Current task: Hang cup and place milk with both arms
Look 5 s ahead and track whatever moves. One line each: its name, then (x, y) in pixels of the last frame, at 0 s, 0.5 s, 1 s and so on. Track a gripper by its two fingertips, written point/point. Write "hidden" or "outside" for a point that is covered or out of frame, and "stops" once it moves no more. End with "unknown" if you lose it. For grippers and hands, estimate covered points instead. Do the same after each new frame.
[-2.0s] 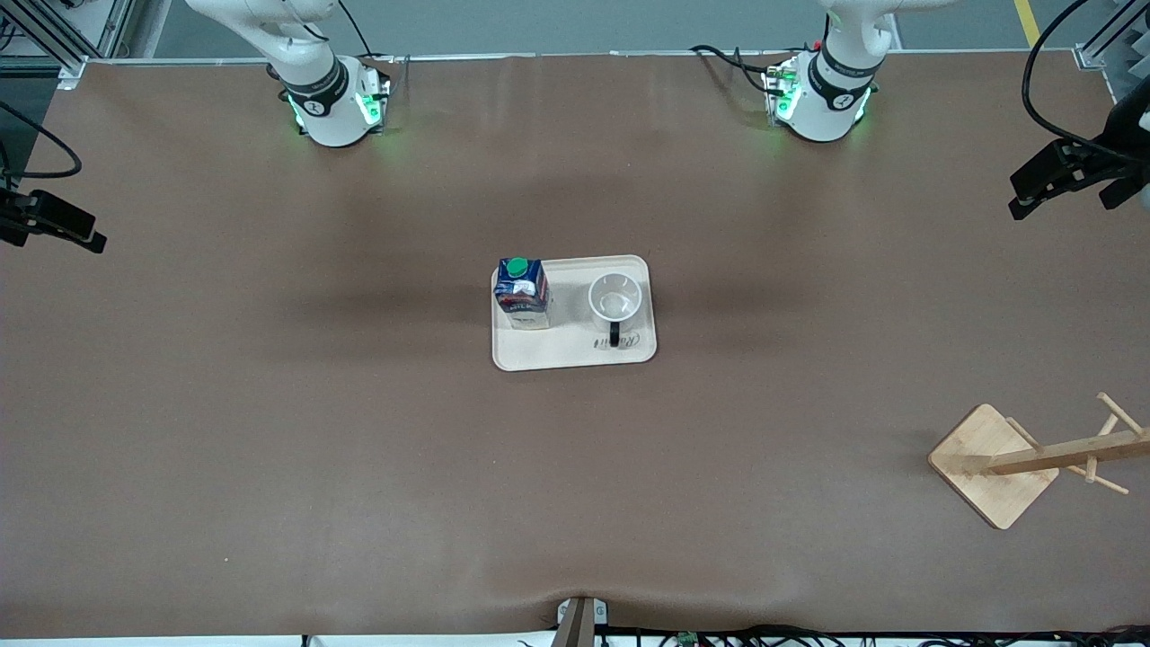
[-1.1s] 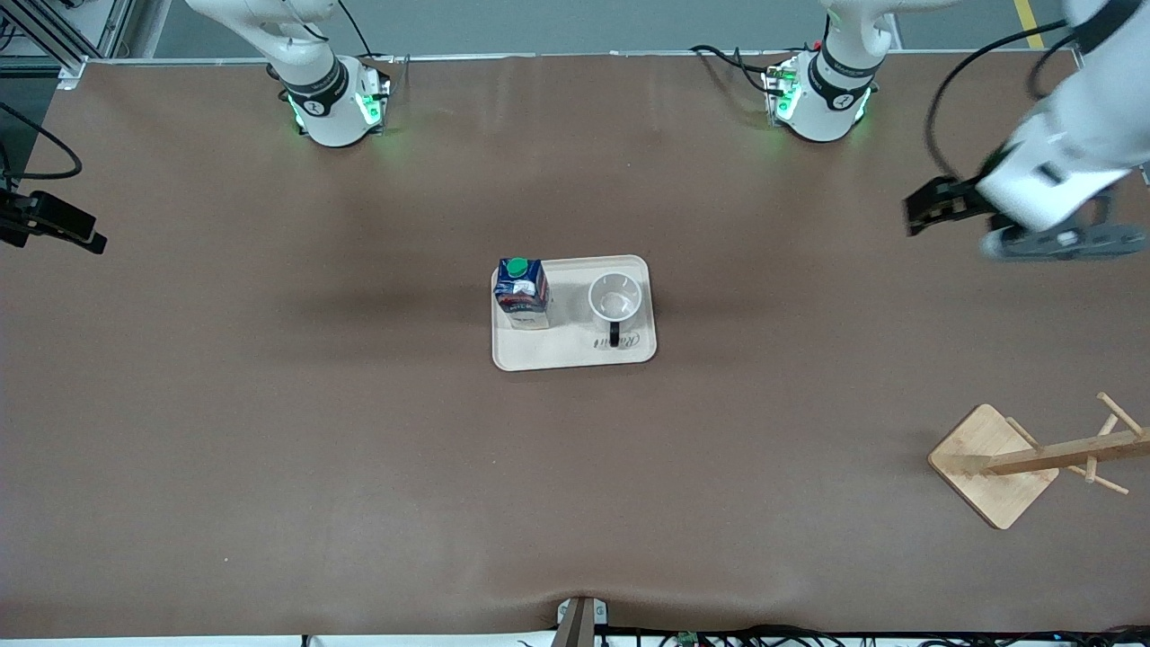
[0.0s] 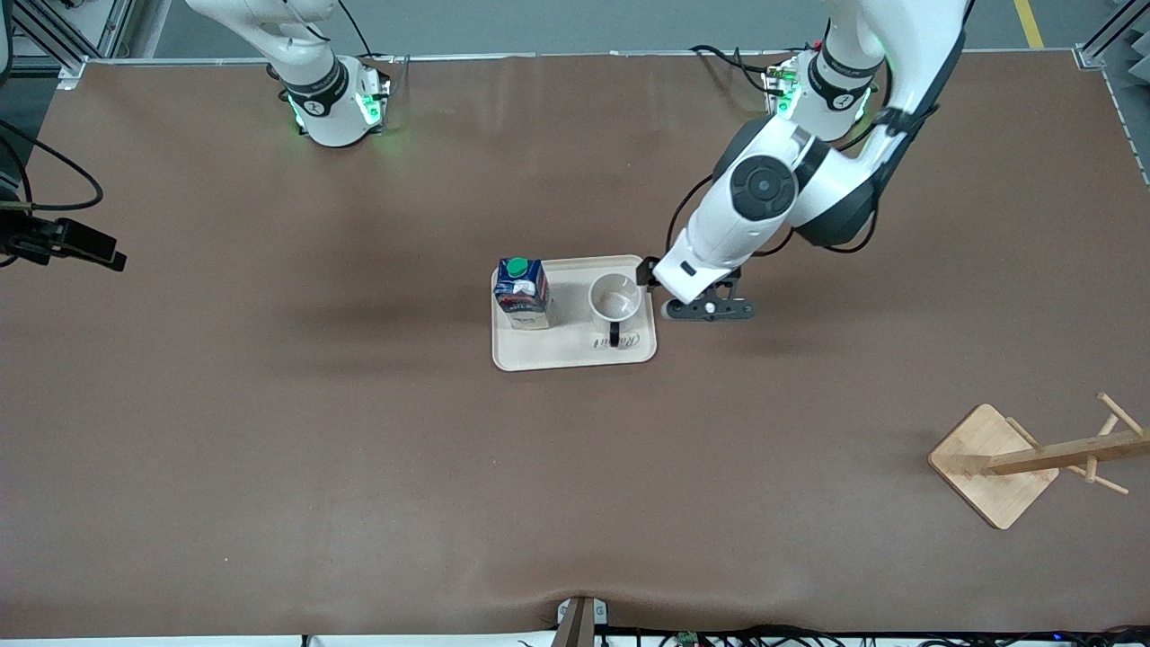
white smiley mug: (615, 300) (615, 300) (613, 305) (636, 317) (726, 324) (906, 341) (1007, 347) (1046, 356) (1064, 361) (1080, 358) (1088, 358)
blue milk carton: (521, 293) (521, 293) (521, 293) (521, 293) (521, 293) (521, 293) (521, 293) (524, 293) (515, 292) (443, 296) (325, 309)
robot's left gripper: (649, 285)/(700, 286) (625, 297)/(659, 301) (629, 309)/(635, 310) (654, 319)/(657, 319) (742, 329)/(745, 329) (942, 347)/(946, 348) (1055, 351)/(1059, 352) (1080, 370)/(1084, 372) (1094, 375)/(1098, 376) (1118, 370)/(1122, 371) (1126, 368)/(1130, 369)
robot's right gripper: (51, 258)/(120, 263) (58, 263)/(127, 268) (103, 285)/(170, 286) (176, 325)/(239, 321) (290, 297)/(346, 300) (426, 275)/(482, 281) (489, 264)/(543, 271) (491, 280)/(542, 288) (500, 281)/(538, 289) (424, 283)/(464, 291) (258, 311)/(297, 317)

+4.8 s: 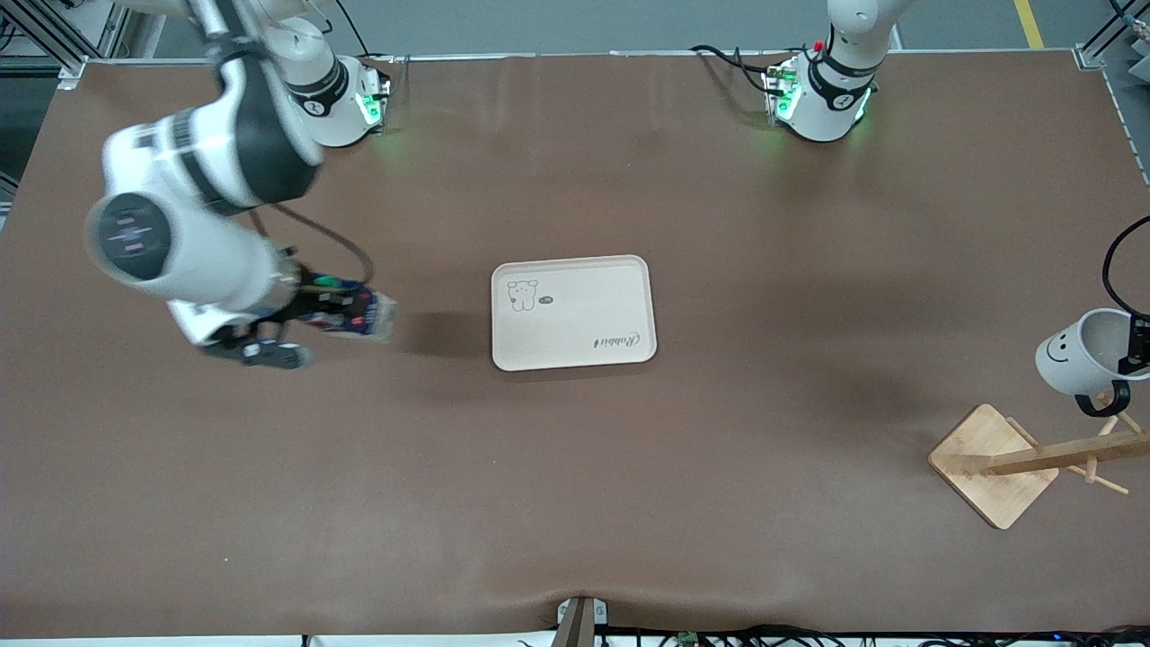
white smiley mug: (1087, 356) (1090, 362) (1091, 366) (1082, 397) (1073, 424) (1079, 410) (1077, 415) (1073, 422) (1076, 417) stops
blue milk carton: (349, 307) (276, 312) (249, 313) stops
robot's left gripper: (1124, 368)/(1128, 370) (1127, 375)/(1131, 377) (1126, 379)/(1130, 381) (1106, 376)/(1141, 390) (1079, 362)/outside (1041, 336)/(1115, 342) (999, 327)/(1070, 326) (1013, 320)/(1087, 322) (1020, 300)/(1097, 302) (1025, 268)/(1110, 268) (992, 227)/(1072, 223)
robot's right gripper: (312, 303)/(352, 310) (224, 313)/(259, 319) (219, 306)/(251, 311) (218, 305)/(251, 309) (210, 299)/(256, 306) (191, 303)/(239, 309) (117, 295)/(176, 295) (68, 226)/(137, 222) (3, 214)/(80, 215) (10, 238)/(85, 241) outside/(75, 240)

